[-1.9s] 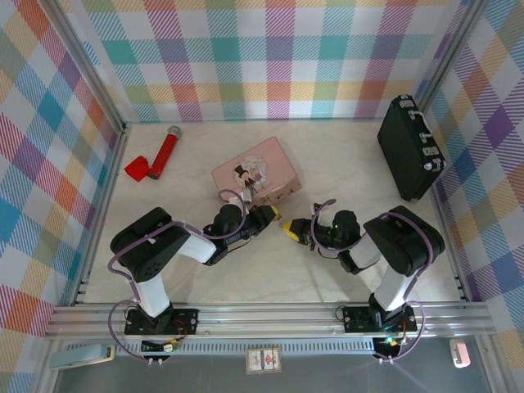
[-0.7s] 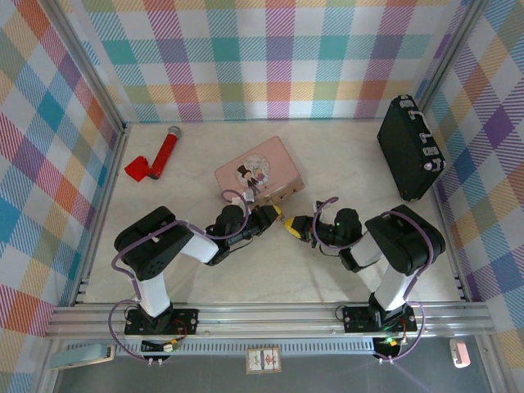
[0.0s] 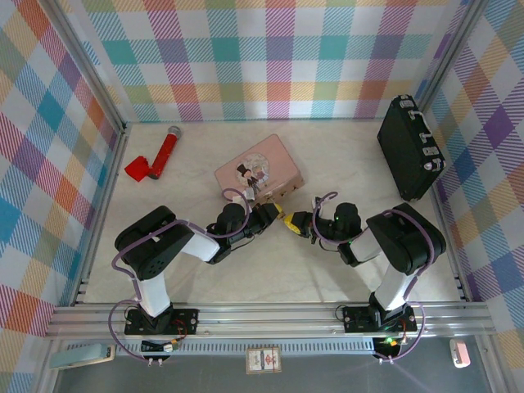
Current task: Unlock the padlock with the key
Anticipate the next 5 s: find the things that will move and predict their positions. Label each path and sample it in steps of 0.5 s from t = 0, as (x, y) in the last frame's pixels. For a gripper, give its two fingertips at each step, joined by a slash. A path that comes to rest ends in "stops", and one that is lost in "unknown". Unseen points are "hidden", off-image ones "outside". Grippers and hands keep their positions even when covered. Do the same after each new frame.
pink box: (260, 174) (262, 177) (265, 187) stops
brass padlock: (277, 209) (277, 212) (274, 220) (268, 222) stops
small key: (284, 219) (283, 223) (279, 232) (273, 233) stops
robot's left gripper: (281, 210)/(282, 209) (281, 212)/(282, 211) (274, 222)/(275, 221) (268, 222)/(270, 221) (268, 222)/(270, 221) (270, 222)/(271, 221) (271, 223)/(273, 222) (271, 223)/(272, 223) (270, 224)/(271, 223) (271, 224)/(273, 223) (268, 223)/(276, 218)
robot's right gripper: (285, 219)/(285, 219) (286, 217)/(289, 221) (296, 219)/(301, 219) (277, 239)/(283, 235) (273, 243)/(279, 238) (274, 239)/(278, 236) (272, 236)/(277, 233) (273, 234)/(274, 234) stops

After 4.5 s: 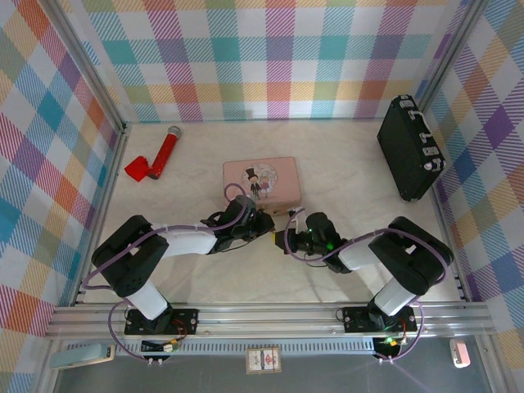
robot's left gripper: (271, 224)/(273, 223) (268, 223)/(276, 218) (263, 221)/(272, 215) (263, 225)/(271, 219) (264, 225)/(271, 220) (264, 225)/(271, 221) (250, 218)/(260, 214) (209, 199)/(226, 195) (211, 205)/(228, 202) (216, 201)/(233, 197) (218, 199)/(234, 196)
robot's right gripper: (273, 235)/(274, 235) (272, 235)/(273, 235) (272, 236)/(273, 236) (273, 236)/(273, 236) (272, 238)/(272, 239) (273, 240)/(274, 240) (274, 225)/(280, 225) (273, 229)/(283, 227) (271, 229)/(282, 228) (269, 228)/(278, 227) (265, 226)/(273, 225)

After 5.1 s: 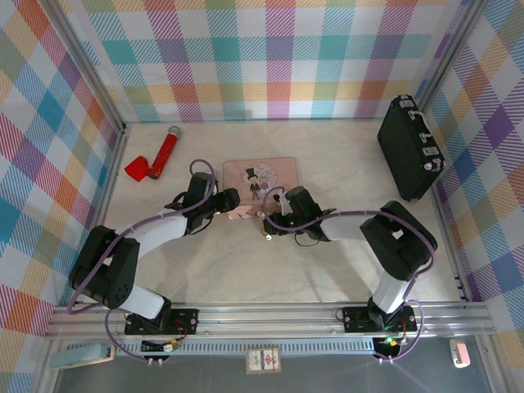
pink box: (262, 188) (262, 188) (266, 192) (270, 198) (274, 201) (279, 199) (284, 197) (286, 195) (287, 192) (288, 188) (288, 184)
brass padlock: (265, 224) (261, 225) (266, 230) (274, 235) (282, 237) (286, 232) (291, 227) (294, 222) (301, 219) (311, 218) (320, 218)
small key: (269, 237) (262, 237) (266, 242) (274, 248) (280, 250) (281, 244) (283, 237) (286, 231) (293, 228) (302, 229) (311, 229)
robot's left gripper: (217, 200)/(234, 196) (218, 199)/(233, 195) (224, 202)/(239, 197) (229, 213)/(244, 208) (235, 220)/(250, 215) (240, 222)/(255, 217) (248, 220)/(262, 215) (255, 218)/(268, 214) (256, 218)/(269, 213) (256, 218)/(270, 213) (260, 207)/(274, 202)
robot's right gripper: (264, 226)/(272, 224) (261, 222)/(264, 222) (266, 225)/(267, 225) (276, 232)/(276, 232) (282, 234)/(283, 234) (288, 229)/(288, 229) (293, 224)/(294, 225) (300, 218)/(300, 219) (306, 215)/(306, 215) (313, 211)/(314, 212) (321, 215)/(321, 215)

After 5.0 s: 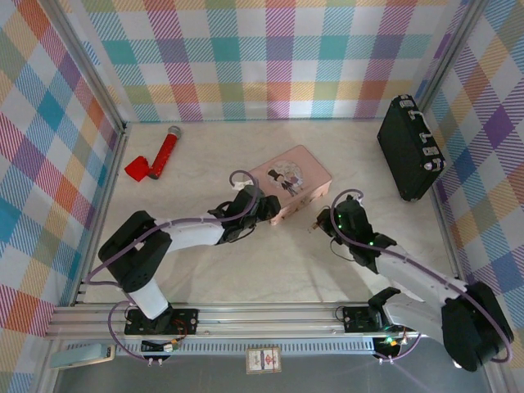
pink box: (288, 184) (292, 175) (295, 166) stops
brass padlock: (320, 218) (313, 232) (306, 246) (287, 253) (269, 255) (265, 256) (269, 258) stops
small key: (311, 229) (307, 245) (304, 261) (287, 269) (270, 270) (266, 272) (273, 272) stops
robot's left gripper: (260, 206)/(274, 202) (267, 182)/(281, 178) (239, 188)/(257, 185) (178, 207)/(200, 206) (176, 217)/(199, 217) (176, 216)/(198, 216) (176, 216)/(199, 216) (171, 215)/(198, 214) (144, 206)/(177, 197) (151, 205)/(183, 202) (174, 194)/(202, 198)
robot's right gripper: (321, 215)/(322, 215) (322, 228)/(323, 228) (311, 242)/(311, 242) (288, 250)/(289, 251) (264, 252)/(264, 252) (266, 254)/(266, 254) (270, 255)/(277, 255) (284, 236)/(300, 234) (317, 207)/(349, 199) (342, 205)/(374, 206) (345, 204)/(377, 206)

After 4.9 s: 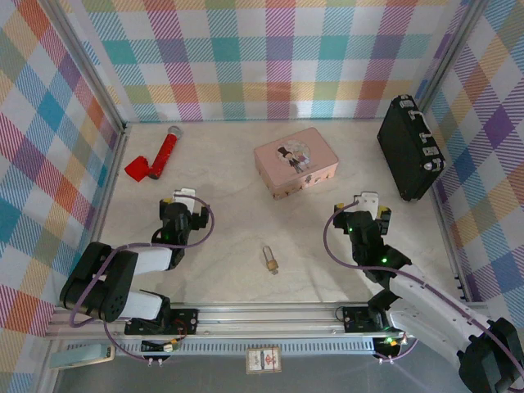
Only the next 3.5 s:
robot's left gripper: (172, 200)/(200, 203) (166, 196)/(193, 194) stops
robot's right gripper: (344, 205)/(376, 207) (344, 204)/(376, 205) (347, 191)/(377, 193) (346, 188)/(375, 187) (353, 184)/(381, 186) stops

